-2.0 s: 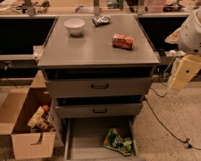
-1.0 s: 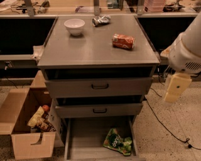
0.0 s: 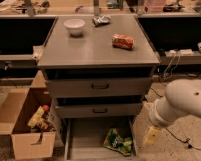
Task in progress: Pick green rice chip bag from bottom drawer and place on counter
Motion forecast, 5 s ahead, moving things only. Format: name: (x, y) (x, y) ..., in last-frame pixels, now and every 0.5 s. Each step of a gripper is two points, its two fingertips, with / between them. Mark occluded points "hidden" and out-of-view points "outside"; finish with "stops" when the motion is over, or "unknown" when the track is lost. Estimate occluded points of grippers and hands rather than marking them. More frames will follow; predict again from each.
robot gripper: (143, 103)/(145, 147) (140, 109)/(140, 150) (136, 115)/(134, 153) (132, 121)/(129, 156) (126, 130)/(123, 160) (123, 132)/(120, 159) (122, 132)/(118, 158) (122, 132)/(118, 157) (120, 130)/(117, 154) (121, 130)/(116, 152) (119, 130)/(115, 148)

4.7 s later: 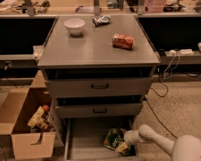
green rice chip bag: (117, 143) (117, 141) (117, 139) (117, 137) (119, 134) (118, 134) (108, 131) (96, 127) (93, 125) (91, 113) (89, 101)
robot gripper: (121, 129)/(116, 151) (119, 130)/(115, 146) (117, 131)/(114, 142) (117, 131)/(115, 137) (121, 129)/(119, 137) (119, 129)/(117, 137) (108, 124)/(108, 134) (96, 119)/(98, 131) (92, 119)/(95, 130) (90, 106)/(92, 118) (87, 93)/(89, 105)

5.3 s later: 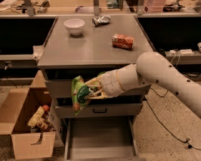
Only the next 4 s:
green rice chip bag: (87, 93) (87, 79) (87, 65) (87, 51) (89, 45) (90, 43) (91, 40) (91, 38) (92, 36)
robot gripper: (85, 84)/(87, 97) (84, 69)/(87, 82) (85, 55)/(86, 68) (86, 41)/(86, 54) (87, 35)/(86, 47) (87, 34)/(87, 45) (88, 32)/(86, 42) (88, 28)/(86, 44) (90, 20)/(87, 52)

